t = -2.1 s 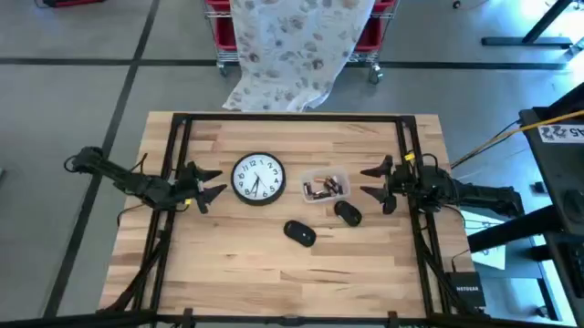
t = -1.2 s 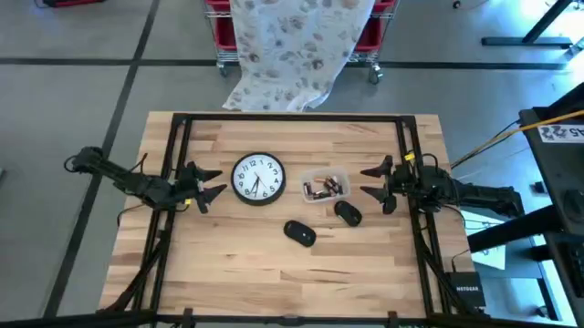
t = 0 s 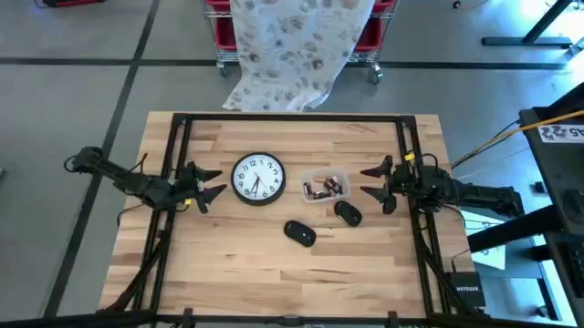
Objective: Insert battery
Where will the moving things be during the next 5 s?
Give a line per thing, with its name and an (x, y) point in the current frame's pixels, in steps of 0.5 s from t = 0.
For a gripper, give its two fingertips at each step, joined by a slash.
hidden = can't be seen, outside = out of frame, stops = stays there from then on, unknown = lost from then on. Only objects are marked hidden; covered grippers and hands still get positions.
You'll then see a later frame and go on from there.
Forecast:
left gripper: (223, 172)/(227, 186) (226, 162)/(229, 178) (265, 172)/(266, 193) (280, 204)/(281, 227) (293, 221)/(289, 241) (298, 221)/(294, 239) (302, 221)/(297, 239) (301, 220)/(297, 238) stops

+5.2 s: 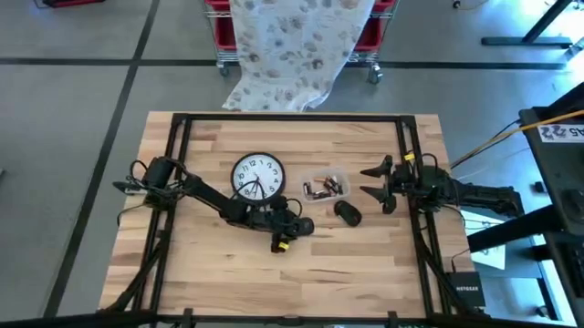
black mouse with battery slot: (297, 226) (297, 224) (298, 213) stops
small battery: (320, 193) (320, 193) (320, 193) hidden hidden hidden hidden hidden (311, 223) (312, 227) (312, 239)
left gripper: (300, 217)/(297, 236) (300, 216)/(298, 233) (300, 205)/(300, 222) (300, 204)/(300, 222) (299, 204)/(299, 221) (298, 204)/(298, 221) (298, 204)/(298, 221) (294, 205)/(296, 222) (288, 207)/(293, 224) stops
right gripper: (360, 172)/(360, 188) (360, 169)/(360, 185) (356, 166)/(357, 177) (331, 178)/(332, 188) (317, 187)/(318, 195) (319, 188)/(320, 196) (321, 188)/(322, 194) (320, 194)/(321, 198) (314, 212)/(314, 216) (313, 225)/(312, 230) (314, 238)/(313, 242)

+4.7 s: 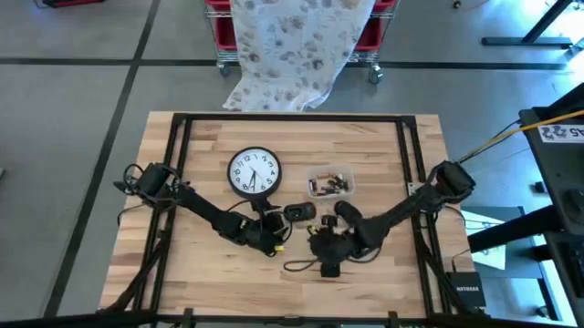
small battery: (312, 230) (312, 246) (309, 243) (305, 219) hidden hidden hidden hidden hidden hidden hidden
right gripper: (313, 228)/(312, 232) (315, 244)/(314, 249) (312, 241)/(311, 246) (307, 217)/(306, 221) (296, 209)/(296, 213) (294, 209)/(294, 213) (292, 210)/(292, 214) (290, 212)/(290, 217) stops

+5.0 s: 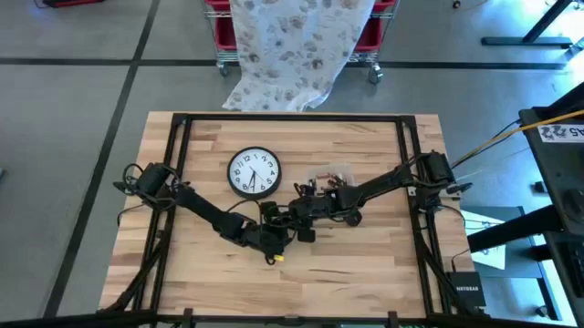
left gripper: (288, 211)/(292, 231) (288, 211)/(292, 231) (287, 211)/(291, 231) (287, 211)/(291, 231) (287, 211)/(290, 232) (285, 212)/(290, 234) (286, 216)/(297, 238) (280, 223)/(294, 246) (273, 216)/(284, 238) (268, 211)/(277, 233) (268, 211)/(277, 233)
right gripper: (288, 215)/(288, 220) (288, 215)/(288, 220) (287, 216)/(287, 220) (287, 216)/(287, 220) (284, 216)/(284, 221) (287, 215)/(287, 221) (317, 189)/(318, 197) (326, 183)/(327, 191) stops

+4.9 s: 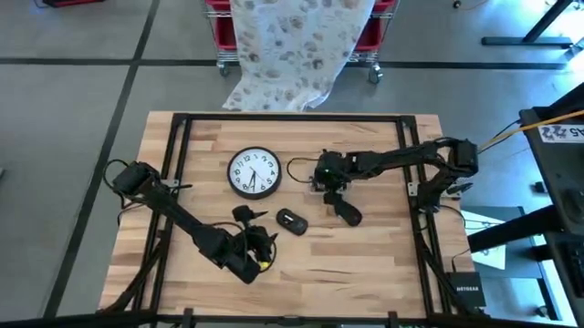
small battery: hidden hidden hidden hidden (312, 235) (304, 233) (302, 235) (301, 236) (324, 232) (335, 231) (340, 231)
right gripper: (327, 183)/(328, 188) (318, 200)/(319, 204) (325, 232)/(323, 237) (321, 235)/(318, 239) (314, 233)/(311, 236) (306, 231)/(303, 234) (304, 233)/(301, 237) (303, 233)/(299, 238) (323, 239)/(314, 247) (349, 238)/(340, 248) (348, 233)/(338, 241)

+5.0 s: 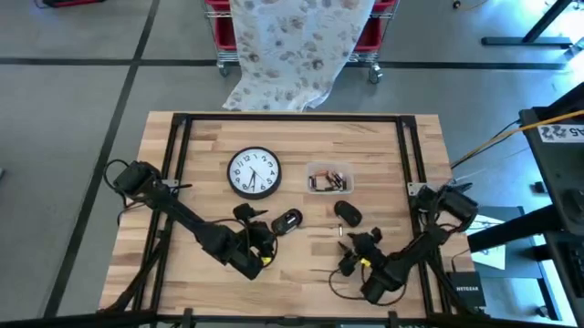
small battery: (340, 231) (338, 230) (339, 227) (342, 228) (341, 228) (333, 229) (322, 230) (310, 230) (310, 226) (311, 225) (314, 233)
left gripper: (269, 210)/(278, 232) (269, 210)/(278, 232) (269, 210)/(278, 231) (264, 210)/(275, 231) (263, 210)/(274, 231) (263, 210)/(274, 231) (264, 211)/(275, 233) (266, 213)/(275, 234) (270, 216)/(276, 232) (275, 223)/(281, 245) (276, 224)/(282, 248)
right gripper: (348, 233)/(338, 241) (342, 228)/(334, 235) (346, 241)/(340, 242) (345, 231)/(337, 240) (344, 227)/(334, 234) (335, 227)/(330, 232) (324, 228)/(320, 231) (312, 228)/(309, 231) (312, 224)/(309, 228) (312, 223)/(310, 227) (316, 231)/(313, 235)

